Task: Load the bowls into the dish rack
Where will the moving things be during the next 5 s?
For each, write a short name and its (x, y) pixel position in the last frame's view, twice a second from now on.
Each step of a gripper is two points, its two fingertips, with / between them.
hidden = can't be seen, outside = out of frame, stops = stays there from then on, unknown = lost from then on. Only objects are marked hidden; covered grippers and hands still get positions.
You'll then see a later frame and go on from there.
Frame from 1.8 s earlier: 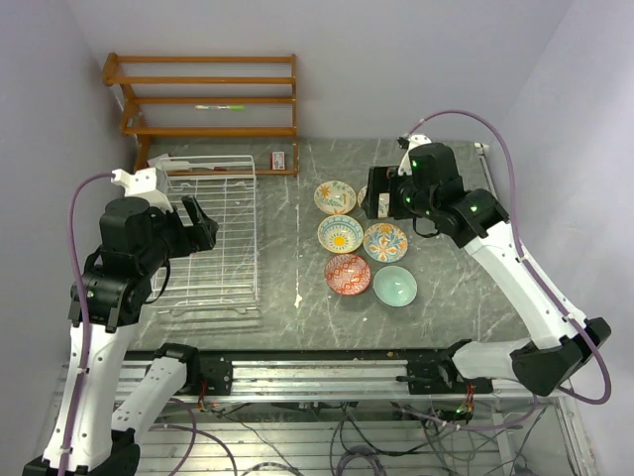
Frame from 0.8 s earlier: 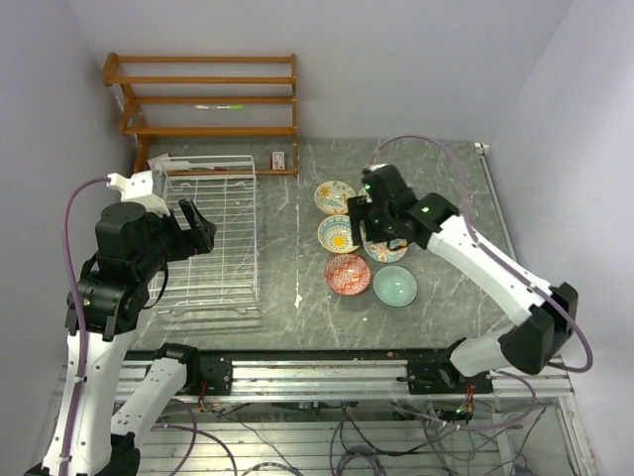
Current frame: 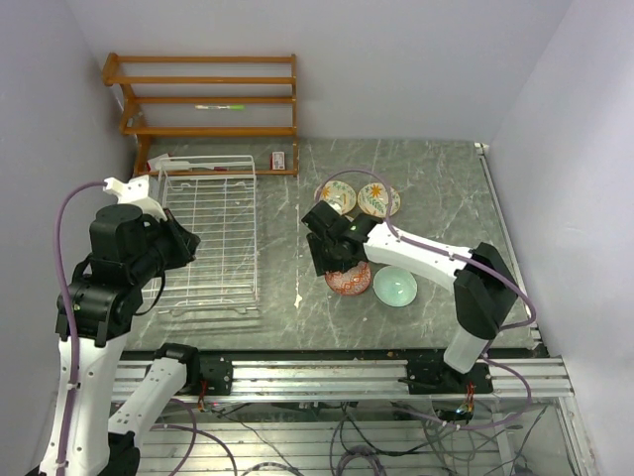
red and blue patterned bowl: (348, 275) (349, 275) (349, 278) (318, 261) (255, 234) (198, 222) (179, 235) (178, 243) (187, 241) (191, 242) (190, 247)
robot's left gripper: (197, 239)/(198, 239) (181, 246)/(216, 239) (177, 253)/(213, 246) (165, 255)/(203, 248) (104, 256)/(148, 237) (87, 273)/(129, 252) (85, 275)/(128, 254) (84, 274)/(127, 254) (86, 270)/(130, 251) (93, 261)/(137, 244) (95, 260)/(139, 243)
robot's right gripper: (321, 271)/(338, 267) (323, 277)/(334, 274) (327, 282)/(331, 281) (298, 272)/(301, 271) (224, 209)/(227, 209) (187, 220)/(188, 221) (175, 227)/(177, 228) (177, 235)/(178, 236) (197, 227)/(200, 229) (205, 228)/(210, 231) (209, 233)/(217, 236)

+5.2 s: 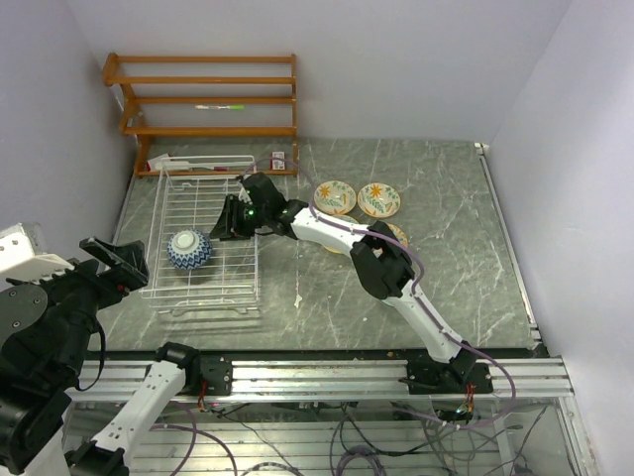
red and blue patterned bowl: (189, 250) (189, 250) (189, 250) (186, 253) (181, 271) (181, 284) stops
robot's left gripper: (95, 260)/(139, 243) (98, 262)/(140, 244) (97, 264)/(139, 245) (99, 264)/(141, 245) (105, 263)/(147, 245) (111, 260)/(153, 243) (113, 261)/(154, 244) (115, 263)/(155, 247) stops
robot's right gripper: (211, 237)/(219, 239) (192, 214)/(205, 214) (192, 227)/(205, 227) (188, 236)/(200, 235) (184, 254)/(195, 252) (185, 275)/(197, 271) (191, 252)/(208, 245) (288, 209)/(309, 206) (311, 239)/(329, 233) (318, 244)/(329, 240) (324, 242)/(328, 241)

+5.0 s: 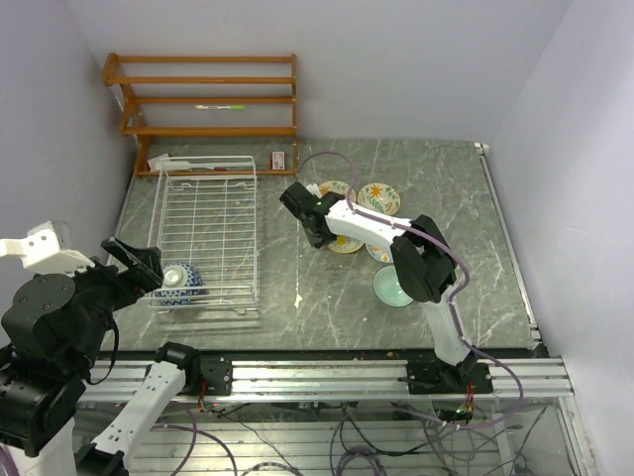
yellow patterned bowl: (343, 234) (299, 209) (206, 197) (189, 209) (183, 216) (186, 222) (196, 220) (198, 223) (198, 229) stops
robot's left gripper: (115, 267)/(156, 250) (108, 268)/(149, 251) (94, 273)/(136, 256) (87, 279)/(128, 262) (80, 281)/(121, 264) (77, 283)/(119, 266) (84, 281)/(126, 264) (80, 282)/(122, 265) (78, 284)/(120, 268) stops
robot's right gripper: (324, 243)/(328, 242) (280, 204)/(283, 204) (198, 192)/(200, 192) (182, 202)/(183, 203) (180, 210)/(181, 211) (191, 215)/(193, 217) (203, 214)/(212, 221) (195, 209)/(215, 220) (193, 226)/(219, 235) (197, 230)/(226, 235) (186, 212)/(214, 214)

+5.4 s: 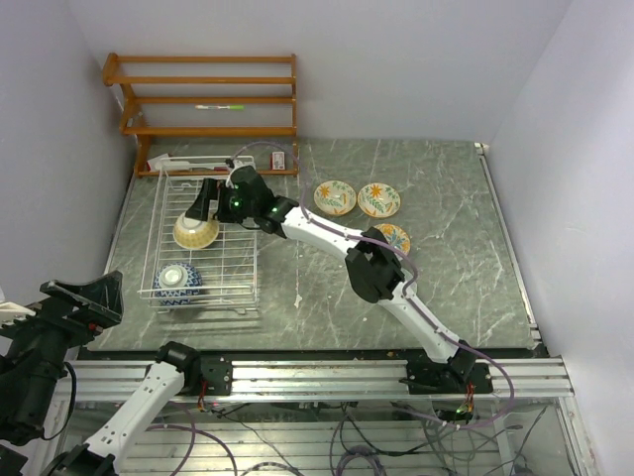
yellow patterned bowl: (196, 230) (185, 230) stops
pale green bowl: (395, 286) (395, 286) (395, 286) (395, 286) (395, 286) (396, 286) (398, 286) (372, 274) (279, 234) (212, 232) (194, 238)
robot's left gripper: (74, 289)/(116, 273) (70, 292)/(112, 276) (77, 288)/(118, 273) (84, 284)/(125, 269) (96, 283)/(134, 268) (95, 288)/(131, 272) (94, 292)/(131, 276) (88, 298)/(124, 281) (73, 303)/(108, 287) (70, 304)/(104, 287) (65, 305)/(99, 288)
robot's right gripper: (187, 216)/(213, 218) (177, 222)/(200, 225) (190, 203)/(218, 204) (301, 217)/(334, 217) (361, 279)/(389, 279) (365, 290)/(383, 290) (372, 287)/(379, 287) (374, 284)/(376, 284) (270, 231)/(272, 231) (191, 223)/(192, 223) (195, 231)/(196, 232)

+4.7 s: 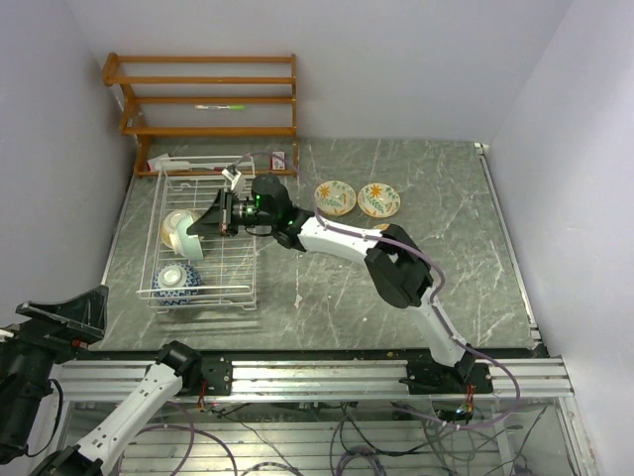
pale green bowl: (187, 238) (201, 238) (208, 243) (229, 250) (234, 253) (234, 254) (233, 254) (230, 253) (218, 244) (203, 241) (207, 253)
robot's right gripper: (188, 231)/(189, 231) (202, 231)/(203, 232) (213, 236)/(214, 237) (223, 238)/(226, 241) (219, 227)/(226, 230) (208, 245)/(223, 239) (223, 271)/(237, 259) (223, 271)/(230, 264) (207, 248)/(209, 247) (184, 233)/(185, 234) (197, 245)/(199, 246)

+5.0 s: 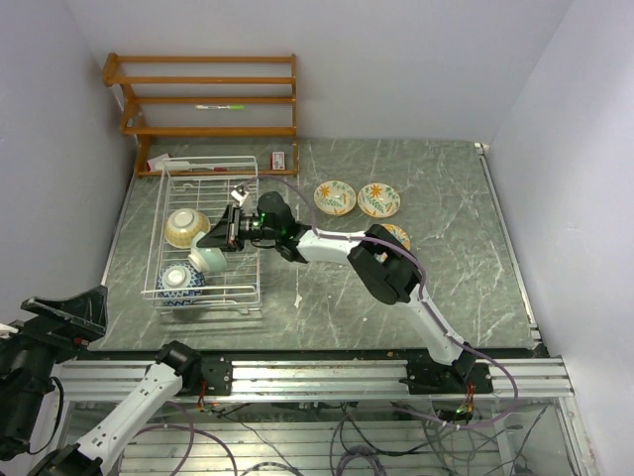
yellow patterned bowl: (187, 229) (187, 229) (192, 228) (196, 228) (197, 217) (199, 206) stops
pale green bowl: (207, 253) (218, 246) (221, 245) (223, 245) (222, 245) (226, 243) (220, 244) (209, 245) (195, 244) stops
robot's left gripper: (64, 306)/(101, 287) (64, 305)/(101, 287) (65, 305)/(103, 286) (65, 305)/(103, 286) (64, 305)/(101, 286) (62, 305)/(100, 287) (67, 304)/(105, 285) (68, 304)/(105, 285) (69, 304)/(105, 285) (72, 303)/(109, 284) (75, 299)/(113, 280)
robot's right gripper: (197, 245)/(199, 246) (213, 235)/(215, 239) (216, 230)/(223, 235) (221, 225)/(231, 229) (215, 209)/(229, 214) (219, 222)/(238, 222) (231, 235)/(251, 231) (210, 240)/(228, 236) (195, 238)/(211, 235) (194, 221)/(216, 215) (282, 178)/(310, 176)

